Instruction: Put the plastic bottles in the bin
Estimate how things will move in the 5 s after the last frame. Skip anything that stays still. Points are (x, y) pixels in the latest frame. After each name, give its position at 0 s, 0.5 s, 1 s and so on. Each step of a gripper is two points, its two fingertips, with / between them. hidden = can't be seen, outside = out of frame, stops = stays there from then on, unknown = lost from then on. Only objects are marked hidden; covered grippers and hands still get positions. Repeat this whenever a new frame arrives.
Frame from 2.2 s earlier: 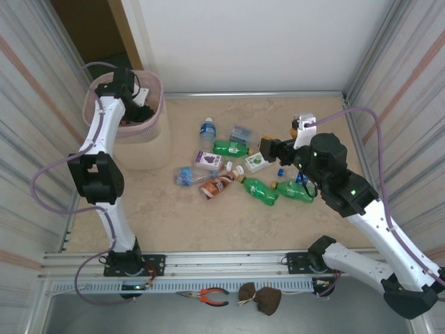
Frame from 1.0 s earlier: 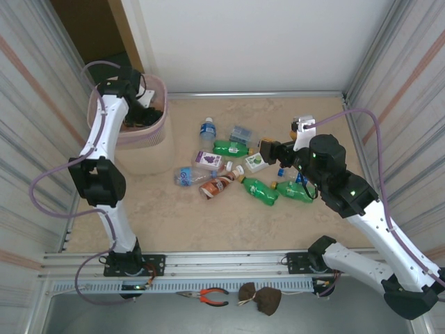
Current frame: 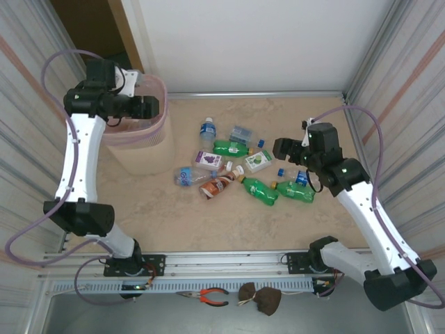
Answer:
green bottle with yellow cap: (259, 190) (259, 190) (259, 190) (259, 190) (259, 191) (258, 190) (255, 176) (251, 164) (246, 154) (243, 149) (241, 147)
robot's left gripper: (138, 108)/(157, 108) (147, 110)/(165, 111) (162, 121)/(178, 122) (164, 125)/(181, 126) (165, 125)/(181, 126) (166, 125)/(182, 127) (172, 120)/(186, 123) (197, 120)/(205, 133) (228, 135)/(229, 160) (254, 143)/(254, 167) (254, 136)/(258, 158)
robot's right gripper: (279, 145)/(303, 148) (265, 165)/(286, 164) (239, 185)/(252, 173) (239, 187)/(248, 176) (240, 187)/(247, 179) (240, 182)/(246, 176) (238, 164)/(244, 158) (239, 140)/(246, 134) (242, 132)/(247, 124) (242, 133)/(247, 124) (243, 128)/(249, 120)

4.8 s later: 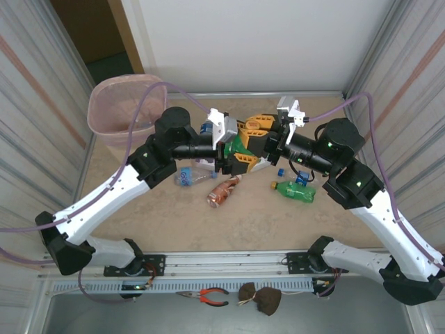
green bottle with yellow cap: (241, 148) (241, 147) (240, 145) (237, 137) (171, 97) (129, 101) (121, 110) (120, 118) (125, 123) (129, 124) (132, 123)
robot's left gripper: (255, 136)/(258, 160) (254, 139)/(257, 158) (254, 139)/(257, 157) (242, 129)/(249, 146) (171, 91)/(185, 99) (124, 96)/(140, 99) (113, 105)/(129, 108) (113, 118)/(129, 119) (120, 125)/(136, 125) (120, 124)/(139, 124) (113, 105)/(134, 105)
robot's right gripper: (242, 130)/(247, 122) (243, 128)/(249, 121) (242, 131)/(252, 117) (253, 135)/(271, 114) (256, 133)/(277, 115) (252, 133)/(273, 116) stops

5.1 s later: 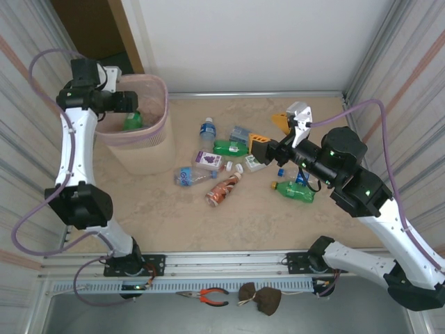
brown coffee bottle: (222, 189) (222, 189) (222, 189) (222, 189) (222, 189) (225, 192) (225, 191) (225, 190) (224, 178) (212, 137) (178, 101)
robot's left gripper: (113, 101)/(134, 102) (138, 91)/(158, 95) (195, 108)/(211, 120) (227, 156)/(239, 169) (218, 183)/(230, 195) (217, 190)/(229, 202) (217, 190)/(228, 201) (218, 190)/(228, 199) (220, 178)/(230, 187) (207, 142)/(218, 149) (171, 107)/(184, 112)
robot's right gripper: (252, 135)/(272, 118) (253, 135)/(275, 120) (263, 135)/(287, 126) (277, 134)/(302, 128) (278, 135)/(303, 130) (275, 136)/(299, 131) stops

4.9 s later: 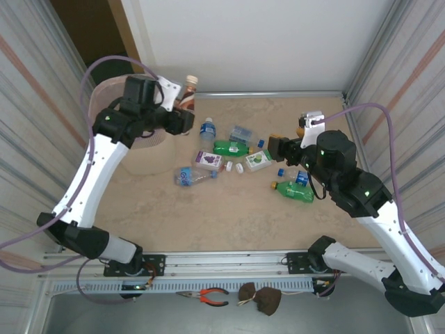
pink plastic bin: (133, 125) (133, 125) (133, 125) (133, 125) (134, 127) (134, 130) (135, 132) stops
green bottle with yellow cap: hidden (132, 123) (132, 123) (130, 125) (128, 127) (126, 129) (125, 130) (125, 131) hidden hidden (125, 131)
brown coffee bottle: (186, 105) (145, 85) (144, 100) (145, 114) (148, 121) (151, 128) (153, 133) (154, 134) hidden hidden hidden
robot's left gripper: (180, 113)/(193, 119) (140, 95)/(154, 98) (140, 110)/(153, 112) (139, 127)/(152, 129) (139, 134)/(153, 136) (140, 140)/(156, 142) (142, 150)/(160, 153) (137, 130)/(157, 134) (154, 110)/(172, 121) (202, 128)/(208, 150) (210, 147)/(211, 168)
robot's right gripper: (273, 136)/(297, 131) (270, 136)/(294, 131) (266, 135)/(290, 130) (266, 135)/(289, 130) (265, 134)/(289, 129) (264, 134)/(287, 129) (264, 134)/(286, 129) (264, 134)/(286, 129) (265, 134)/(288, 128) (268, 134)/(291, 128) (271, 134)/(294, 129)

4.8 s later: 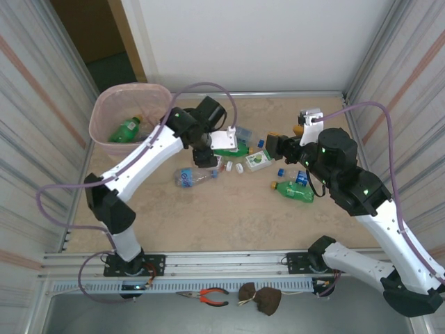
clear bottle with light blue cap and label: (195, 177) (195, 177) (195, 177) (195, 177) (195, 177) (196, 179) (199, 170) (203, 162) (206, 143) (191, 107) (146, 82)
robot's left gripper: (210, 140)/(212, 161) (206, 161)/(208, 180) (192, 174)/(196, 192) (190, 167)/(195, 185) (187, 168)/(193, 186) (189, 173)/(194, 191) (189, 175)/(194, 191) (197, 173)/(201, 188) (209, 145)/(215, 161) (193, 105)/(206, 121) (139, 87)/(156, 93)

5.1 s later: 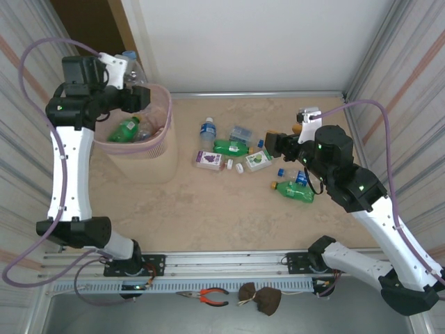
clear bottle with light blue cap and label: (136, 82) (148, 112) (149, 124) (147, 130) (146, 133) (146, 134) (146, 134) (146, 134) hidden hidden hidden
robot's left gripper: (133, 89)/(149, 93) (148, 117)/(159, 116) (153, 136)/(165, 133) (147, 120)/(161, 118) (153, 118)/(158, 117) (159, 130)/(163, 129) (149, 119)/(157, 118) (143, 113)/(153, 114) (143, 120)/(154, 121) (154, 122)/(164, 124) (156, 124)/(166, 126)
robot's right gripper: (270, 132)/(293, 128) (268, 133)/(291, 128) (268, 133)/(291, 128) (268, 133)/(291, 128) (269, 133)/(292, 128) (276, 131)/(298, 130) (257, 134)/(277, 135) (230, 125)/(247, 128) (203, 119)/(221, 122) (202, 124)/(219, 127) (197, 130)/(212, 133)

